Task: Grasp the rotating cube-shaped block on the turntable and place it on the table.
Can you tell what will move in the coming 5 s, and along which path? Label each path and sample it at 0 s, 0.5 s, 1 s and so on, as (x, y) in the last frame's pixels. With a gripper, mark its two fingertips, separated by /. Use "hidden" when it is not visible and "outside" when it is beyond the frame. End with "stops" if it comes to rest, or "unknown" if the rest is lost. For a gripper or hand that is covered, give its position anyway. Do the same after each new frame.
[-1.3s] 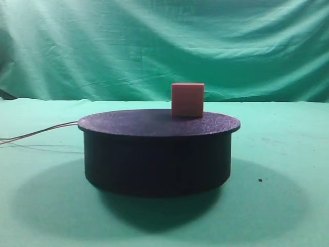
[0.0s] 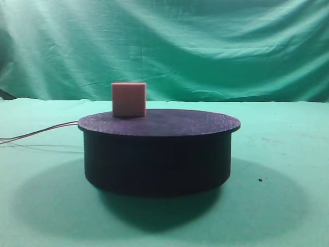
pink cube block: (129, 100) (132, 102) (135, 105) (149, 107) (179, 107) (216, 107) (264, 109) (309, 114) (309, 150) stops
black robot gripper: outside outside outside outside (184, 3)/(256, 50) (188, 26)/(259, 65) (242, 69)/(293, 84) (294, 113)/(325, 104) (297, 84)/(325, 75) (316, 14)/(328, 8) outside

